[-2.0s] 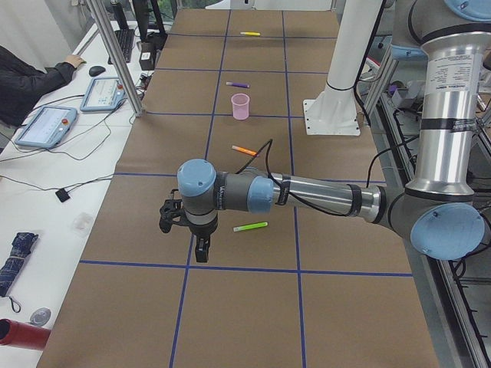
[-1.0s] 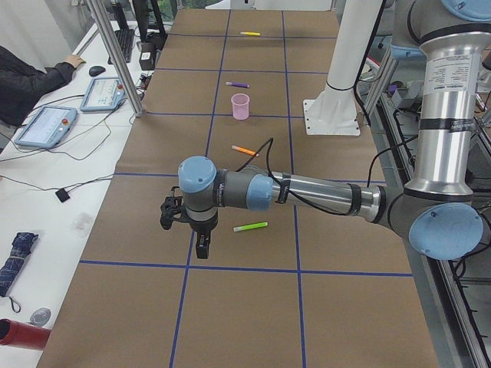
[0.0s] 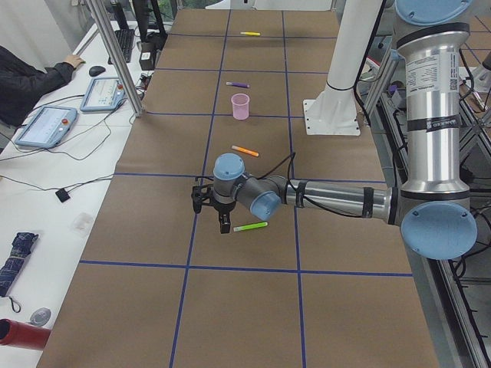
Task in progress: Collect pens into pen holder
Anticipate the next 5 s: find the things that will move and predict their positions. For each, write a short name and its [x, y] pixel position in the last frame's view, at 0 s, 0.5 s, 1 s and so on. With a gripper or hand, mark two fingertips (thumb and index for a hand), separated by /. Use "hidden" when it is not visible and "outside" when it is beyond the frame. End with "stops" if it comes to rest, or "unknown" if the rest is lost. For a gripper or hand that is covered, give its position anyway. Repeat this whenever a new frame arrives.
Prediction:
person's hand: [79, 58]/[86, 61] [79, 58]/[86, 61] [79, 58]/[86, 61] [79, 58]/[86, 61] [79, 58]/[86, 61] [79, 58]/[86, 61] [78, 58]/[85, 61] [77, 58]/[84, 61] [73, 56]/[80, 61] [70, 55]/[75, 61] [52, 58]/[53, 64]
robot's left gripper: [223, 231]/[221, 209] [238, 230]/[234, 210] [244, 232]/[241, 213] [245, 233]/[242, 218] [245, 233]/[243, 222] [245, 233]/[244, 224] stops

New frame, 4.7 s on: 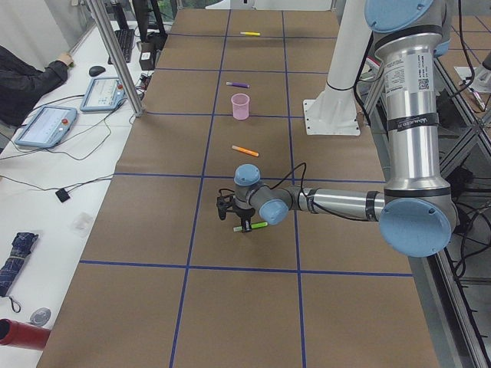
green highlighter pen: [250, 226] [250, 225] [238, 209] [218, 184] [201, 161] [192, 148] [187, 140] stops
long reacher stick with green handle: hidden [36, 25] [35, 27] [33, 32] [29, 33] [49, 43] [78, 54] stops
person's hand: [68, 54]/[74, 61] [43, 60]/[41, 65] [30, 65]/[25, 70] [27, 69]/[21, 75] [31, 71]/[25, 76] [37, 74]/[37, 78] [44, 78]/[51, 80] stops
robot's left gripper: [245, 232]/[244, 225] [245, 231]/[244, 227] [238, 216]/[237, 212] [212, 188]/[212, 184] [191, 160]/[192, 156] [185, 149]/[186, 146] [180, 141]/[181, 138] stops
robot's right gripper: [245, 4]/outside [245, 4]/outside [243, 3]/outside [243, 7]/[245, 2] [245, 18]/[246, 13] [247, 27]/[247, 22] [247, 33]/[248, 27] [248, 33]/[248, 27] [247, 35]/[247, 28] [246, 36]/[247, 31] [246, 36]/[246, 34]

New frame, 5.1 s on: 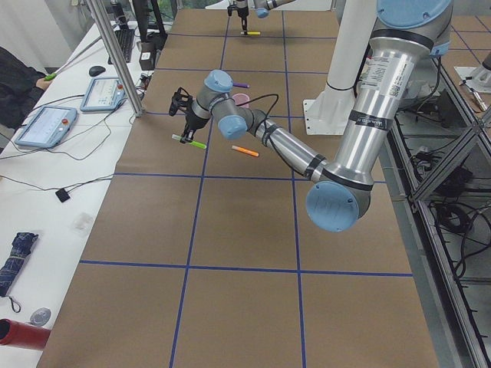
green highlighter pen: [189, 141] [188, 124] [196, 112] [210, 105] [224, 97] [235, 99] [239, 107] [239, 107] hidden hidden hidden
yellow highlighter pen: [250, 34] [247, 32] [244, 30] [239, 27] [235, 24] [231, 22] [226, 20] [220, 16] [219, 23] [222, 37] [225, 47]
long reacher stick with green handle: [78, 55] [83, 53] stops
person's hand: [45, 79]/[51, 81] [49, 72]/[56, 74] [51, 69]/[59, 71] stops
robot's left gripper: [182, 143]/[183, 139] [180, 132]/[181, 129] [192, 99]/[193, 96] [219, 87]/[220, 84] [226, 88]/[227, 85] [227, 92]/[229, 89] [230, 92]/[233, 87] [230, 91]/[237, 75] [221, 109]/[226, 94] [218, 126]/[223, 111] [220, 139]/[226, 125]
robot's right gripper: [246, 35]/[246, 34] [244, 35]/[244, 33] [238, 32]/[238, 31] [232, 29]/[232, 28] [229, 26]/[229, 25] [226, 23]/[226, 22] [222, 20]/[222, 19] [214, 14]/[213, 13] [211, 13]/[210, 13] [215, 30]/[214, 30] [224, 50]/[222, 50]

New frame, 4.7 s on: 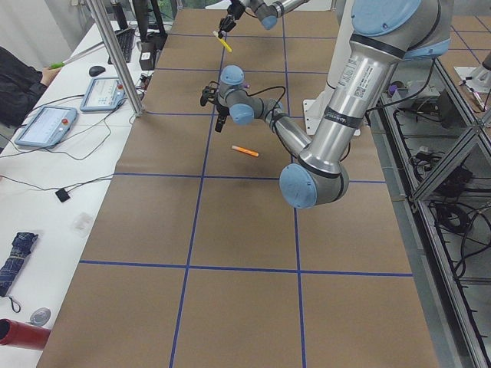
orange highlighter pen: [245, 151] [245, 151] [245, 151] [245, 151] [245, 151] [245, 151] [245, 151] [242, 144] [238, 135] [234, 126] [232, 124]
yellow highlighter pen: [222, 41] [226, 51] [229, 60] [230, 64] [229, 65] [229, 65] [229, 65] hidden hidden hidden hidden
robot's left gripper: [219, 131]/[224, 117] [222, 142]/[228, 128] [230, 147]/[235, 135] [235, 151]/[239, 140] [236, 152]/[240, 142] [238, 153]/[241, 145] [239, 152]/[242, 146] [240, 149]/[241, 147] [231, 134]/[232, 131] [226, 126]/[227, 123] [225, 125]/[226, 123]
robot's right gripper: [219, 39]/[217, 38] [225, 54]/[224, 53] [227, 59]/[225, 58] [226, 61]/[225, 60] [226, 61]/[224, 61] [226, 62]/[224, 61] [226, 62]/[224, 62] [226, 62]/[225, 62] [226, 66]/[224, 65] [228, 77]/[227, 76] [233, 85]/[231, 84]

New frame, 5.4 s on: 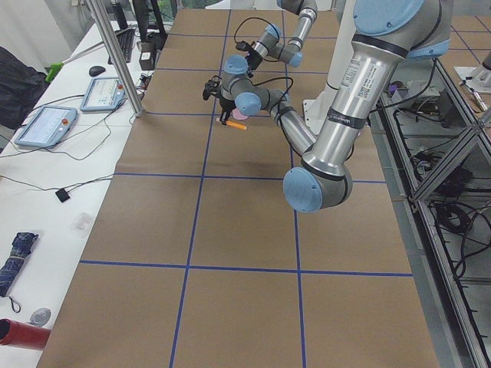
orange highlighter pen: [232, 123] [225, 109] [219, 94] [216, 82] [224, 81] [229, 81] stops
purple highlighter pen: hidden hidden [238, 84] [238, 84] [238, 84] [238, 84] [238, 84] [238, 84] [238, 84] [235, 80] [232, 75]
robot's left gripper: [224, 124]/[225, 122] [219, 112]/[221, 109] [210, 93]/[212, 90] [209, 78]/[211, 75] [223, 75]/[224, 72] [226, 78]/[227, 75] stops
robot's right gripper: [234, 88]/[232, 88] [237, 87]/[231, 84] [233, 76]/[230, 70] [233, 69]/[233, 61] [231, 75]/[233, 67] [228, 83]/[230, 74] [229, 86]/[231, 77] [233, 88]/[235, 81] [234, 88]/[235, 83] [234, 86]/[235, 84] [229, 79]/[229, 77]

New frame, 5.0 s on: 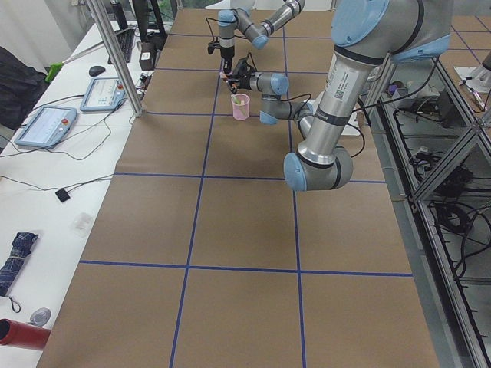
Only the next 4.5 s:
orange highlighter pen: [229, 83] [230, 87] [232, 91] [233, 95] [239, 103] hidden hidden hidden [240, 105] [240, 105]
purple highlighter pen: [232, 75] [230, 73] [229, 70] [227, 68] [222, 63] [219, 63] [217, 64] [226, 75] [235, 85] [237, 89]
robot's left gripper: [224, 80]/[226, 77] [223, 84]/[225, 81] [226, 88]/[228, 86] [229, 92]/[231, 89] [230, 93]/[235, 84] [224, 91]/[232, 75] [206, 117]/[213, 101] [190, 135]/[197, 118] [188, 140]/[194, 123] [187, 142]/[194, 125]
robot's right gripper: [229, 79]/[229, 78] [225, 74]/[226, 72] [224, 71]/[225, 70] [224, 70]/[224, 69] [220, 65]/[220, 64] [212, 60]/[212, 59] [213, 64]/[213, 63] [224, 74]/[223, 74] [233, 84]/[231, 83] [235, 88]/[233, 87]

